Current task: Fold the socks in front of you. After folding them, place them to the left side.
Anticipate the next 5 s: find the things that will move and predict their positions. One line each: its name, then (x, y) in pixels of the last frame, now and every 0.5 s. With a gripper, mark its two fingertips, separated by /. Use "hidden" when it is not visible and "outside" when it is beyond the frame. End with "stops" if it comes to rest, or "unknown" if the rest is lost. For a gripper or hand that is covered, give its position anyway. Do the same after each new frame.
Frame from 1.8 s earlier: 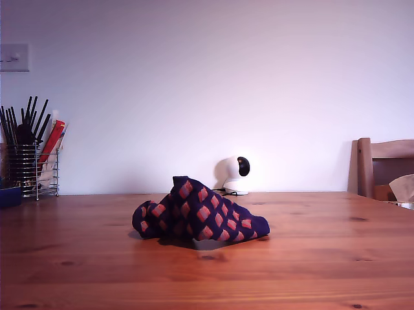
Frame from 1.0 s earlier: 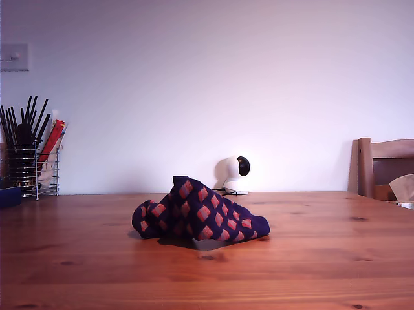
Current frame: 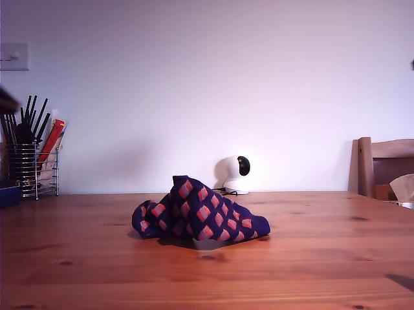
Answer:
navy sock with pink diamond pattern: (199, 216) (199, 216) (199, 216) (199, 216) (200, 216) (202, 216) (204, 215) (201, 217) (201, 217) (206, 212) (213, 209)
robot's left gripper: (11, 108)/(11, 107) (75, 106)/(75, 106) (125, 144)/(125, 144) (150, 155)/(150, 155) (149, 158)/(149, 158) (148, 160)/(148, 160) (147, 161)/(147, 161) (144, 212)/(149, 211) (158, 218)/(159, 218) (156, 231)/(156, 231) (147, 236)/(147, 236)
robot's right gripper: outside (339, 108)/(339, 109) (278, 133)/(282, 136) (250, 158)/(265, 166) (234, 206)/(249, 213) (235, 211)/(249, 217) (243, 225)/(254, 230) (247, 229)/(247, 230) (247, 229)/(247, 230) (249, 214)/(250, 214) (289, 195)/(290, 195)

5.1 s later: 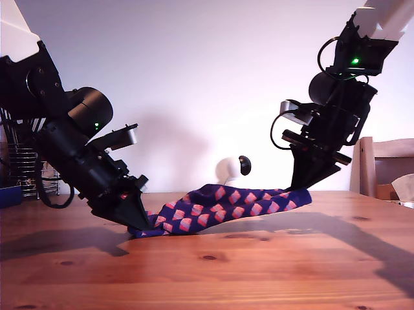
navy sock with pink diamond pattern: (215, 209) (213, 214) (209, 222) (211, 222) (213, 223) (210, 216) (208, 210) (204, 208) (202, 208) (186, 207) (150, 215)
robot's left gripper: (146, 240)/(146, 240) (149, 245)/(149, 245) (155, 211)/(155, 211) (199, 184)/(199, 184) (208, 227)/(208, 227) (214, 229)/(214, 229) (212, 228)/(213, 228) (218, 232)/(218, 232) (202, 201)/(202, 201) (143, 189)/(143, 189) (80, 167)/(81, 167)
robot's right gripper: (294, 196)/(295, 196) (293, 198)/(294, 199) (284, 199)/(285, 199) (284, 199)/(284, 200) (285, 202)/(286, 202) (249, 187)/(250, 187) (222, 137)/(223, 138) (192, 135)/(193, 135) (196, 136)/(197, 136) (188, 136)/(190, 136) (138, 130)/(140, 131)

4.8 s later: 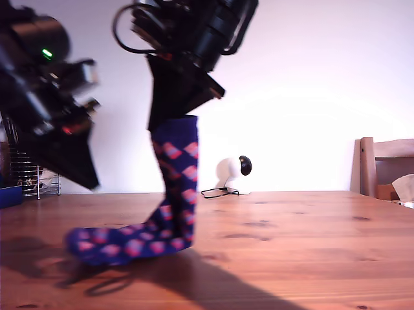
navy sock with pink diamond pattern: (162, 207) (132, 228) (103, 249) (96, 253) (96, 254) (104, 257) (113, 262) (123, 266) (123, 266) (126, 265) (130, 263)
robot's left gripper: (101, 193)/(102, 192) (64, 154)/(64, 154) (52, 131)/(52, 131) (77, 143)/(77, 143) (97, 222)/(110, 214) (96, 250)/(121, 228) (96, 254)/(127, 228) (110, 238)/(144, 207) (110, 247)/(148, 220) (111, 254)/(136, 238) (133, 240)/(134, 239)
robot's right gripper: (155, 132)/(157, 133) (90, 144)/(104, 149) (38, 140)/(55, 148) (138, 159)/(139, 159) (176, 162)/(177, 162) (180, 162)/(181, 162) (180, 161)/(180, 161) (187, 161)/(187, 161) (192, 159)/(193, 159) stops

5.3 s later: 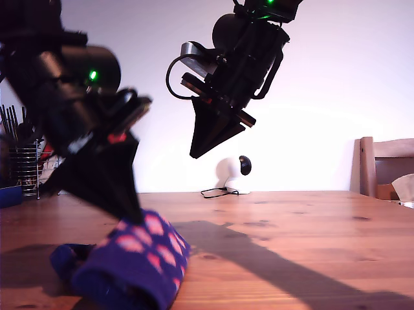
navy sock with pink diamond pattern: (129, 262) (98, 254) (76, 248) (61, 244) (56, 244) (52, 245) (52, 244) (66, 244) (131, 249) (193, 239) (218, 234)
robot's left gripper: (136, 232)/(137, 231) (114, 214)/(116, 213) (106, 193)/(107, 192) (71, 205)/(72, 204) (69, 205)/(70, 205) (71, 205)/(72, 205) (73, 204)/(75, 203) (72, 205)/(82, 198) (106, 182)/(116, 175) (137, 192)/(148, 186) (167, 207)/(190, 196)
robot's right gripper: (191, 158)/(192, 158) (190, 157)/(191, 157) (174, 150)/(175, 151) (143, 221)/(144, 222) (111, 206)/(112, 206) (77, 196)/(78, 197) (67, 242)/(68, 243) (74, 256)/(75, 257) (150, 247)/(150, 248) (199, 241)/(200, 242) (229, 234)/(229, 234)

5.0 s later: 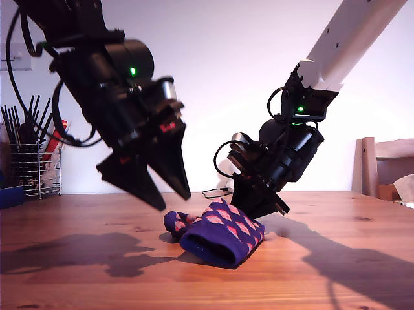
navy sock with pink diamond pattern: (218, 234) (219, 234) (221, 234) (220, 218) (215, 216) (221, 223) (222, 225) (223, 223) (223, 221) (231, 220) (244, 227)
robot's left gripper: (167, 207)/(190, 196) (184, 240)/(211, 224) (197, 241)/(208, 234) (193, 205)/(194, 204) (175, 199)/(176, 198) (181, 230)/(182, 229) (181, 236)/(182, 236) (180, 237)/(181, 237) (178, 240)/(179, 239) (201, 247)/(202, 247) (202, 247)/(203, 247)
robot's right gripper: (229, 234)/(229, 234) (229, 234)/(229, 234) (229, 234)/(229, 234) (233, 235)/(233, 235) (238, 237)/(238, 237) (239, 238)/(240, 238) (240, 236)/(242, 237) (241, 222)/(247, 226) (231, 207)/(238, 210) (215, 204)/(226, 209) (230, 209)/(242, 212)

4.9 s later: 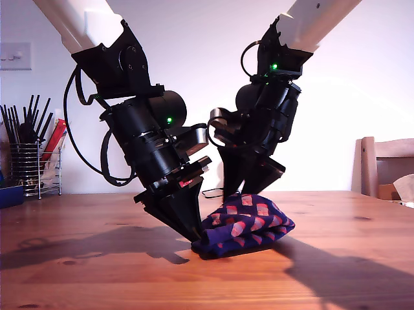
robot's left gripper: (202, 247)/(203, 247) (202, 247)/(203, 247) (201, 248)/(202, 248) (198, 248)/(199, 248) (192, 248)/(193, 248) stops
robot's right gripper: (226, 206)/(237, 210) (240, 215)/(248, 217) (260, 219)/(261, 219) (290, 218)/(290, 218) (299, 214)/(300, 214) (265, 207)/(276, 213) (245, 205)/(258, 212) (238, 210)/(252, 216) (244, 214)/(257, 218) (246, 230)/(259, 234) (256, 236)/(257, 236)

